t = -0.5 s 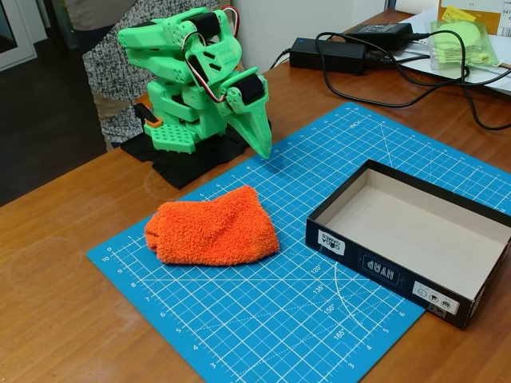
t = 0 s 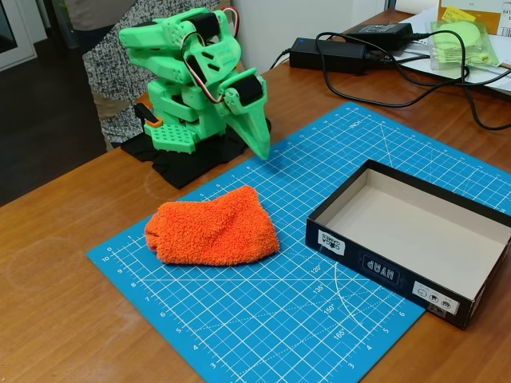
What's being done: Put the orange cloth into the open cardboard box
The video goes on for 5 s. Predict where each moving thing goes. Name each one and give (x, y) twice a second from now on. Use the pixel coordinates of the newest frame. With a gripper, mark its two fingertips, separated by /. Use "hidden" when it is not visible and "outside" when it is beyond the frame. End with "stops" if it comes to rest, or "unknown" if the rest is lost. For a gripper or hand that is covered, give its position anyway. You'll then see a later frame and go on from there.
orange cloth: (214, 228) (214, 228) (214, 228) (217, 228) (240, 223) (302, 185) (375, 150) (394, 185) (394, 212) (397, 233) (407, 235)
gripper: (266, 158)/(266, 158) (264, 160)/(264, 160) (210, 188)/(213, 189) (199, 213)/(204, 222) (243, 216)/(244, 217) (299, 188)/(300, 188) (375, 140)/(377, 140) (400, 154)/(401, 155) (382, 196)/(381, 197) (400, 228)/(400, 230) (413, 218)/(416, 230)

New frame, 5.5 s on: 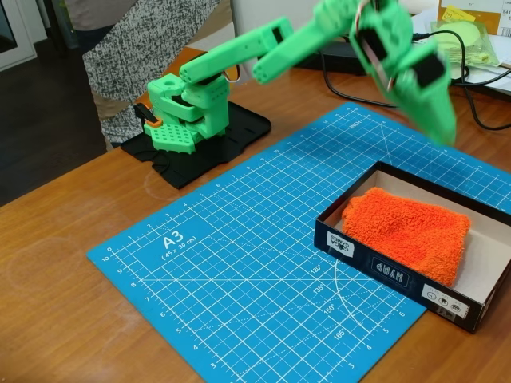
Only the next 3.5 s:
gripper: (444, 143)/(449, 143) outside (336, 58)/(336, 58) (296, 135)/(296, 134) (271, 156)/(273, 156) (263, 161)/(263, 161) stops

